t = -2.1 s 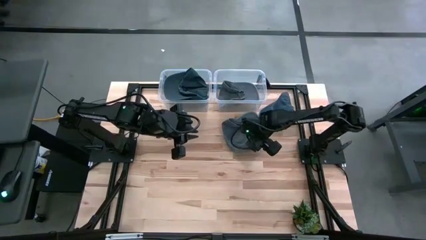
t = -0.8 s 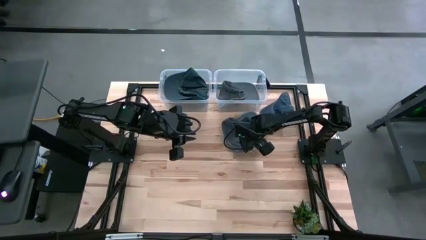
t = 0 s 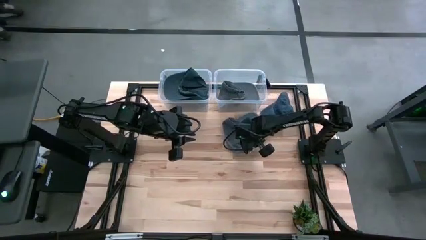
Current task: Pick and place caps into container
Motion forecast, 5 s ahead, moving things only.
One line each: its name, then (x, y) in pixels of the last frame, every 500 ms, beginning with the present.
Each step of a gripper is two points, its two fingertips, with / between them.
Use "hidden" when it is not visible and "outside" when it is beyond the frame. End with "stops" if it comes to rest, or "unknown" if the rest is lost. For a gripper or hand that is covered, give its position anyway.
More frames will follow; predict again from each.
gray cap: (241, 132) (241, 135) (237, 135) (231, 128) (233, 109) (243, 80) (251, 59) (246, 57) (243, 54) (234, 57) (232, 70)
robot's left gripper: (195, 135)/(195, 139) (192, 135)/(192, 139) (189, 131)/(190, 135) (181, 120)/(182, 124) (176, 114)/(177, 118) stops
robot's right gripper: (253, 142)/(252, 141) (252, 144)/(251, 143) (250, 145)/(249, 145) (244, 142)/(244, 141) (244, 129)/(244, 128) (254, 101)/(255, 100) (258, 81)/(259, 80) (253, 79)/(253, 78) (250, 73)/(251, 72) (240, 74)/(240, 73) (236, 84)/(236, 84)

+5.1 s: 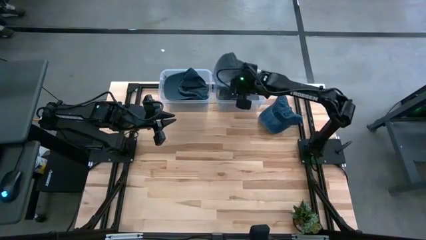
gray cap: (232, 73) (233, 78) (234, 83) (235, 86) (236, 87) stops
robot's right gripper: (237, 86)/(237, 86) (241, 90)/(241, 89) (241, 91)/(241, 91) (240, 98)/(240, 97) (241, 101)/(241, 95) (243, 97)/(244, 89) (242, 91)/(242, 90) (239, 98)/(239, 98) (260, 113)/(260, 113) (265, 134)/(265, 134) (265, 144)/(265, 144)

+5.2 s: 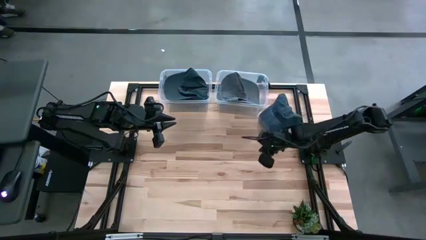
robot's right gripper: (259, 151)/(259, 151) (255, 158)/(255, 157) (247, 163)/(250, 158) (248, 160)/(251, 155) (253, 155)/(256, 150) (259, 151)/(263, 144) (259, 148)/(264, 142) (256, 139)/(266, 131) (260, 135)/(269, 127) (264, 134)/(271, 125) (274, 132)/(281, 124)

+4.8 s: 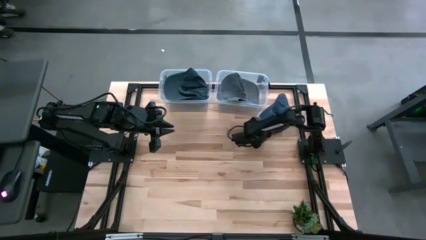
blue denim cap: (280, 115) (279, 114) (278, 113) (278, 113) (278, 111) (277, 109) (277, 107) (274, 119) (262, 130) (252, 132) (247, 125)
robot's left gripper: (173, 127)/(174, 130) (173, 127)/(174, 130) (173, 127)/(174, 130) (174, 127)/(174, 130) (173, 127)/(174, 130) (173, 127)/(174, 130) (173, 127)/(174, 130) (176, 124)/(177, 128) (180, 120)/(181, 123) (191, 124)/(192, 128) (208, 125)/(209, 128)
robot's right gripper: (267, 131)/(275, 123) (275, 131)/(282, 123) (271, 131)/(278, 123) (270, 132)/(278, 124) (265, 129)/(273, 122) (266, 124)/(273, 118) (273, 121)/(274, 120) (280, 127)/(280, 127) (284, 136)/(284, 136) (281, 135)/(282, 135) (276, 124)/(276, 124)

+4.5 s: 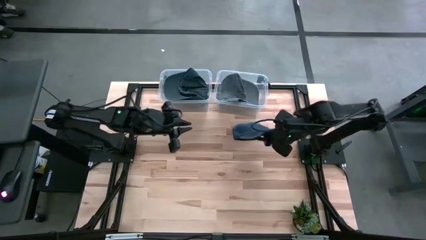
blue denim cap: (252, 132) (247, 125) (247, 120) (251, 118) (244, 119) (233, 120) (232, 118) (226, 119) (218, 117) (212, 110) (212, 113)
robot's left gripper: (191, 124)/(192, 128) (208, 125)/(209, 128) (219, 116)/(220, 120) (220, 111)/(222, 120) (219, 107)/(222, 121) (220, 111)/(221, 118) (220, 115)/(220, 115) (217, 107)/(217, 107) (216, 101)/(216, 101) (211, 95)/(211, 95) (210, 94)/(210, 94)
robot's right gripper: (281, 135)/(282, 135) (276, 124)/(276, 124) (279, 117)/(279, 117) (284, 113)/(284, 112) (278, 114)/(278, 114) (266, 114)/(266, 114) (266, 109)/(267, 107) (272, 111)/(273, 103) (275, 124)/(274, 115) (258, 118)/(259, 108) (247, 121)/(248, 110)

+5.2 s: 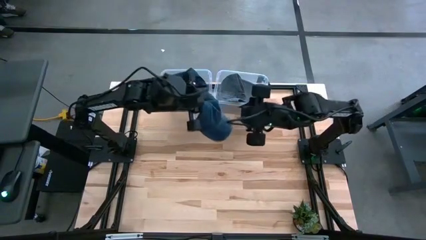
blue denim cap: (212, 116) (214, 120) (214, 120) (211, 119) (210, 119) (211, 117) (212, 115) (214, 101) (217, 80) (225, 80) (233, 79)
robot's left gripper: (213, 100)/(213, 100) (214, 105)/(214, 105) (214, 105)/(214, 105) (214, 105)/(214, 105) (215, 107)/(215, 107) (215, 107)/(215, 107) (214, 97)/(215, 108) (189, 72)/(196, 89) (181, 84)/(187, 99) (205, 91)/(205, 100) (211, 82)/(202, 88)
robot's right gripper: (240, 119)/(241, 109) (227, 117)/(229, 107) (223, 115)/(224, 105) (217, 124)/(217, 110) (214, 121)/(214, 109) (215, 112)/(215, 111) (217, 111)/(217, 111) (219, 108)/(219, 107) (227, 82)/(227, 82) (236, 82)/(236, 81) (252, 82)/(252, 82)

